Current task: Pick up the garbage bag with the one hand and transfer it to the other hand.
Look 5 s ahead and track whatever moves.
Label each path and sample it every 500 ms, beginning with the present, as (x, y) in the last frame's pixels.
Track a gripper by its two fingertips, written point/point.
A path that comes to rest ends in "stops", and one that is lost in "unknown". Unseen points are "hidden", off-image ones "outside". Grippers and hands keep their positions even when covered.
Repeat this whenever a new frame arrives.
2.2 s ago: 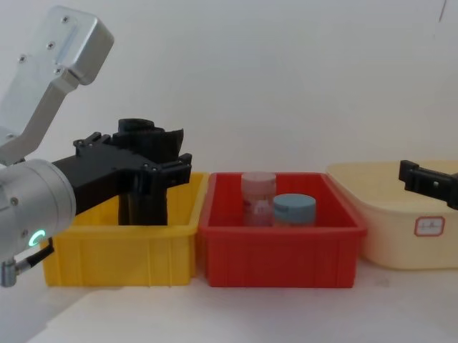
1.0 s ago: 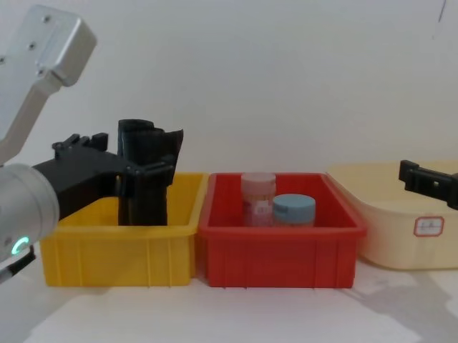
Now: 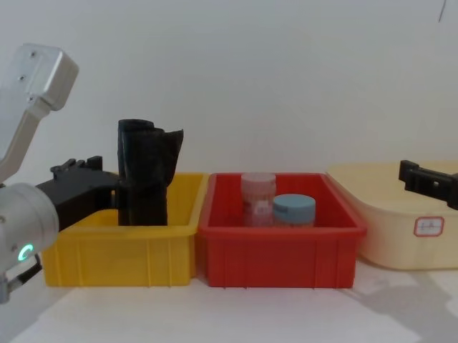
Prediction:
black garbage bag roll: (151, 196) (151, 196) (152, 159) (157, 111) (202, 70) (265, 83) (315, 116) (333, 125) (337, 127) stops
robot's left gripper: (105, 160)/(164, 174) (129, 151)/(177, 164) (152, 144)/(178, 150) (160, 66)/(183, 70) (203, 6)/(225, 9) (282, 40)/(303, 41) (329, 76)/(350, 76) (345, 82)/(366, 82) (350, 84)/(371, 84) stops
robot's right gripper: (401, 163)/outside (401, 163)/outside (401, 163)/outside (401, 163)/outside (401, 163)/outside (401, 163)/outside (401, 163)/outside (400, 163)/outside (352, 144)/(415, 130) (299, 136)/(360, 119) (299, 144)/(358, 128)

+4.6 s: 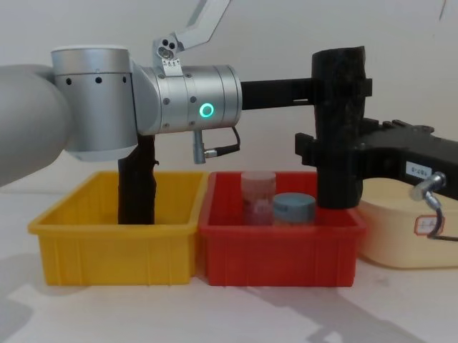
black garbage bag roll: (339, 128) (339, 128) (339, 128) (339, 128) (339, 128) (341, 127) (340, 125) (354, 115) (398, 110) (457, 109) (428, 189)
robot's left gripper: (352, 84)/(373, 84) (352, 85)/(373, 85) (352, 85)/(373, 85) (352, 85)/(373, 85) (352, 85)/(373, 85) (352, 85)/(373, 85) (348, 85)/(380, 84) (340, 85)/(387, 85) stops
robot's right gripper: (296, 137)/(357, 120) (301, 146)/(360, 130) (307, 151)/(365, 136) (307, 157)/(363, 143) (305, 157)/(360, 144) (310, 154)/(347, 145) (311, 152)/(342, 145) (314, 142)/(345, 136) (371, 125)/(403, 122) (429, 122)/outside (428, 112)/outside

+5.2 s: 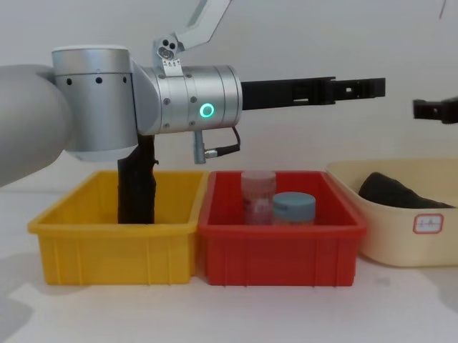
robot's left gripper: (340, 85)/(387, 85) (319, 80)/(367, 80) (262, 69)/(313, 72) (184, 58)/(238, 64) (101, 52)/(162, 58) (68, 48)/(132, 54) (57, 47)/(122, 53) stops
robot's right gripper: (414, 102)/outside (362, 97)/(416, 82) (322, 120)/(375, 104) (290, 132)/(342, 115) (262, 163)/(313, 141) (271, 191)/(319, 166) (280, 197)/(328, 173) (264, 200)/(311, 177) (256, 201)/(304, 181) (261, 192)/(309, 174) (262, 197)/(309, 180)

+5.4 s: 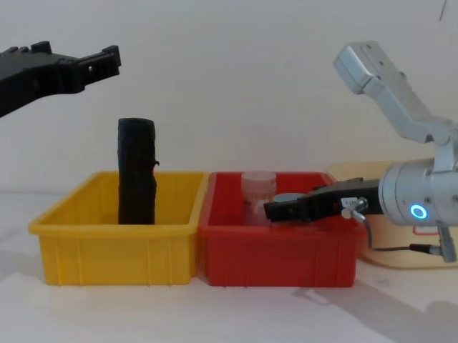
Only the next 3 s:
toothpick jar with blue lid: (293, 231) (299, 219) (307, 183) (336, 125) (387, 117) (392, 187) (406, 201)
robot's right gripper: (264, 207)/(311, 189) (276, 200)/(308, 189) (277, 160)/(309, 153) (315, 80)/(348, 75) (366, 89)/(399, 82) (367, 145)/(402, 134) (365, 152)/(413, 138)

